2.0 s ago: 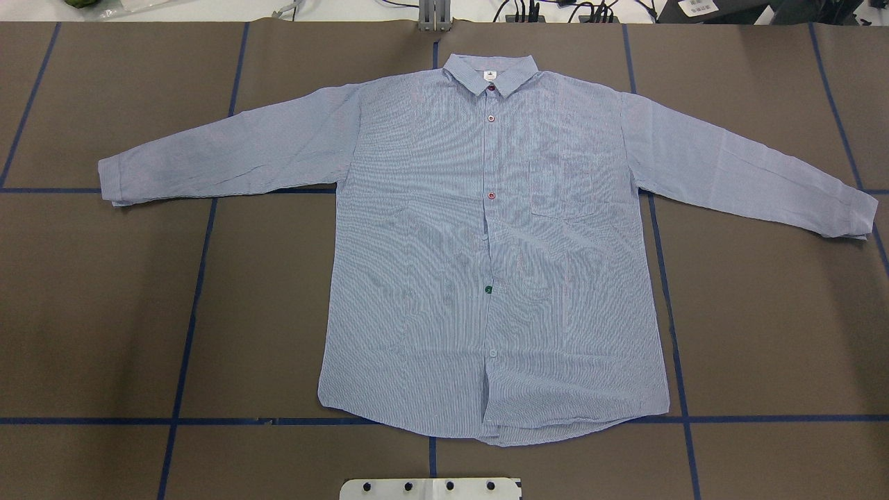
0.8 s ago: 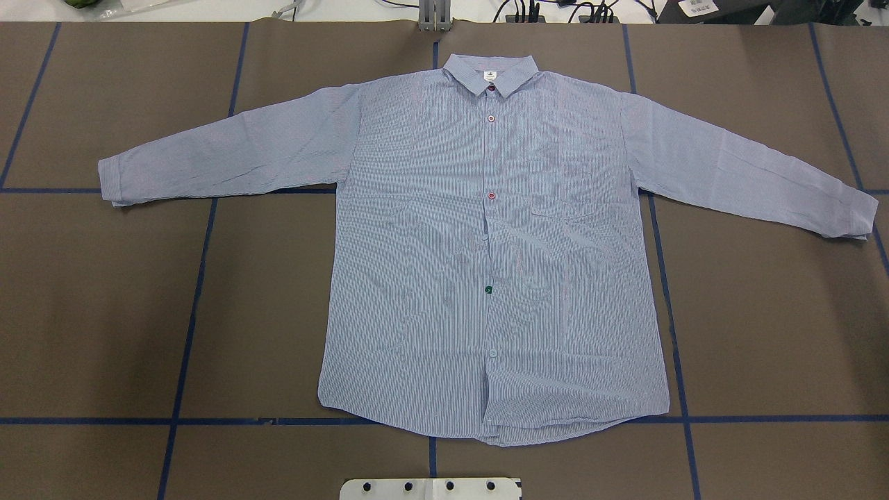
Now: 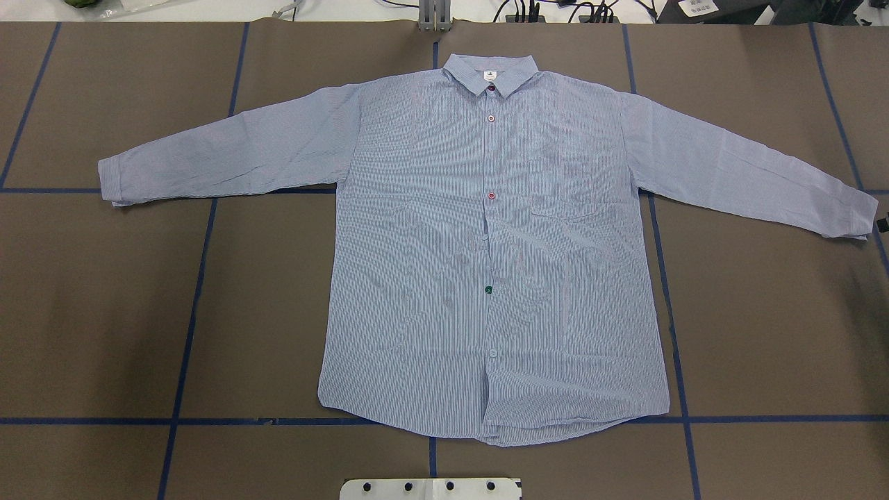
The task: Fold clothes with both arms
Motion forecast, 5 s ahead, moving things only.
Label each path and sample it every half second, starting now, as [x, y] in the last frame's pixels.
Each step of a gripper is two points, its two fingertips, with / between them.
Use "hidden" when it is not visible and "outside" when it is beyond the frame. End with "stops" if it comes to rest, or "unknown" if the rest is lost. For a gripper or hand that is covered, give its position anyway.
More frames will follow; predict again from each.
blue striped shirt: [489, 236] [489, 236] [489, 236] [489, 236] [489, 236] [489, 236] [487, 236] [482, 236] [473, 237] [465, 238] [461, 241]
robot's right gripper: [881, 226]/outside [852, 223]/outside [853, 233]/outside [858, 236]/[882, 234] [859, 236]/[877, 235] [862, 230]/[862, 230] [848, 201]/[848, 201] [811, 146]/[811, 146] [686, 92]/[686, 92] [569, 73]/[569, 73] [507, 80]/[507, 80]

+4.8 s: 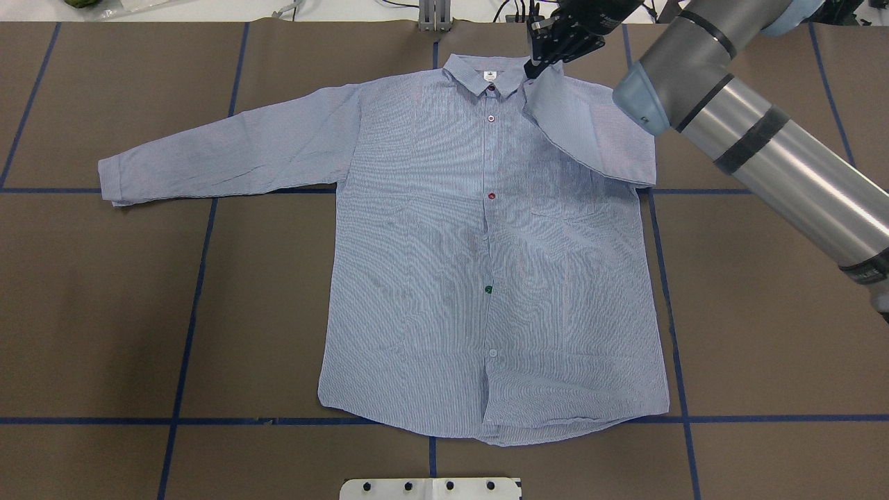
robot's left gripper: outside outside outside outside outside outside outside [2, 176]/[43, 165] [76, 191]/[112, 174] [91, 195]/[123, 180] [96, 194]/[116, 185]
robot's right gripper: [529, 74]/[530, 74] [488, 86]/[489, 86] [457, 96]/[457, 96] [437, 122]/[437, 122] [402, 152]/[414, 149] [368, 153]/[415, 144] [382, 133]/[435, 130] [471, 123]/[523, 119] [566, 121]/[618, 113] [619, 120]/[671, 113] [621, 122]/[673, 114]

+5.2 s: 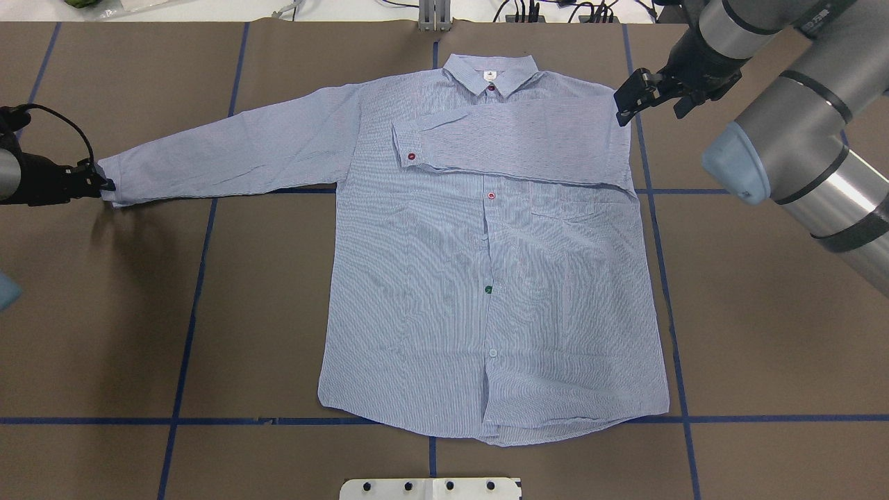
blue striped shirt: [460, 242] [460, 242] [461, 242] [466, 242] [475, 244] [484, 247] [490, 250] stops
robot's left gripper: [100, 193]/[113, 187] [109, 188]/[109, 188] [125, 176]/[125, 176] [170, 135]/[171, 135] [267, 99]/[268, 99] [395, 66]/[396, 66] [474, 54]/[475, 54] [496, 71]/[497, 71] [515, 111]/[515, 110] [551, 188]/[554, 186] [551, 208]/[587, 185]
robot's right gripper: [621, 122]/[674, 115] [622, 123]/[675, 115] [650, 142]/[702, 133] [697, 172]/[749, 162] [753, 206]/[807, 197] [818, 215]/[872, 201] [829, 215]/[883, 201] [830, 216]/[884, 202] [829, 216]/[883, 202] [823, 212]/[876, 198] [800, 200]/[851, 189]

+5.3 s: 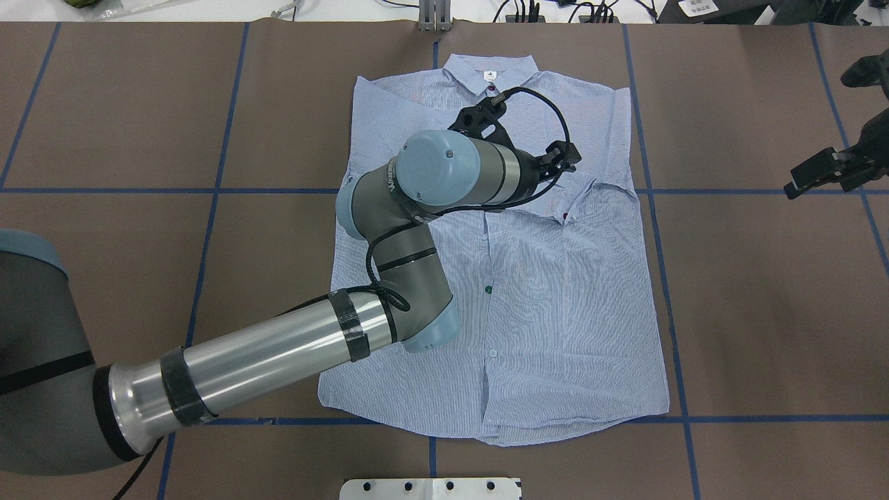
robot's left gripper: [523, 195]/[567, 166] [455, 198]/[504, 174] [377, 222]/[428, 202] [351, 230]/[401, 211] stops
robot's right gripper: [787, 194]/[839, 188] [750, 229]/[799, 231] [718, 282]/[769, 286] [657, 351]/[710, 355] [646, 381]/[696, 384] [645, 388]/[689, 390] [638, 392]/[679, 393] [640, 395]/[674, 396] [643, 401]/[675, 402] stops

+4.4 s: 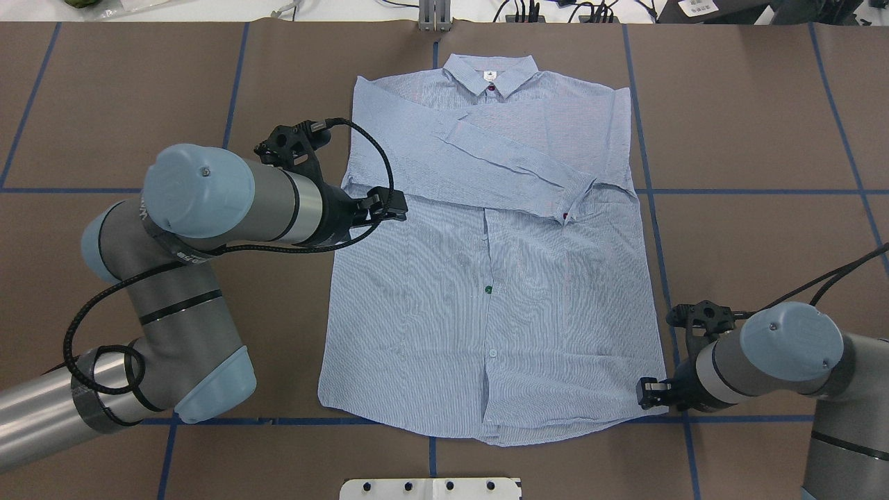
robot's left gripper: [351, 233]/[401, 214] [350, 233]/[400, 214] [349, 233]/[399, 215] [348, 234]/[398, 215] [331, 255]/[380, 237] [324, 341]/[372, 322] [317, 388]/[365, 368] [318, 397]/[361, 379] [317, 397]/[355, 382] [317, 397]/[351, 384] [328, 394]/[343, 387]
robot's right gripper: [644, 402]/[677, 404] [645, 402]/[676, 404] [646, 399]/[674, 400] [658, 395]/[659, 395] [654, 384]/[655, 384] [650, 368]/[651, 368] [645, 363]/[646, 363] [647, 357]/[649, 357] stops

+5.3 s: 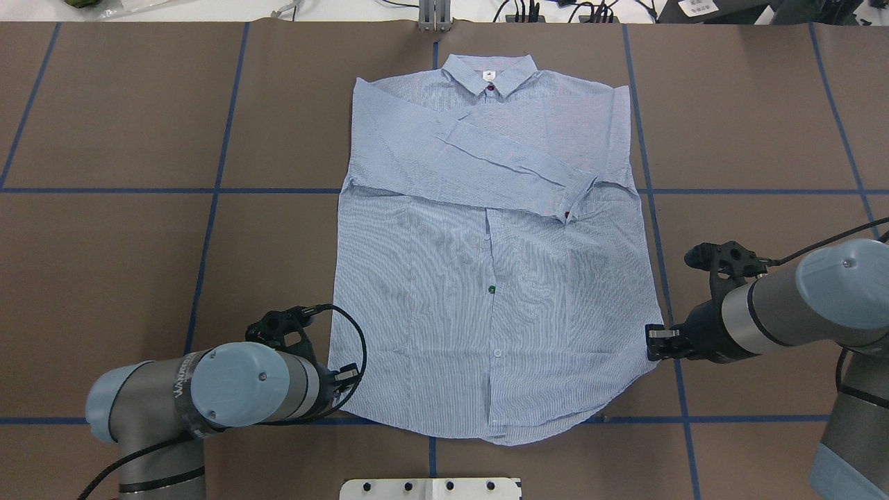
blue striped shirt: [493, 253] [489, 254] [486, 256] [483, 258] [481, 259] [481, 255] [480, 254] [481, 257] [475, 280] [467, 310] [465, 317]
robot's left gripper: [334, 390]/[337, 389] [332, 385]/[333, 385] [308, 399]/[309, 399] [305, 398]/[306, 397] [302, 390]/[303, 390] [302, 387]/[303, 387] [304, 384]/[305, 384] [304, 384]/[305, 384] [299, 405]/[300, 405] [288, 447]/[289, 447] [290, 444]/[291, 444]
robot's right gripper: [650, 353]/[652, 354] [652, 351]/[653, 351] [659, 341]/[660, 341] [663, 338]/[664, 339] [666, 337]/[667, 337] [669, 335]/[670, 335] [670, 327]/[671, 327] [672, 316]/[673, 316] [676, 333]/[677, 333] [683, 357]/[683, 358] [677, 320]/[678, 320]

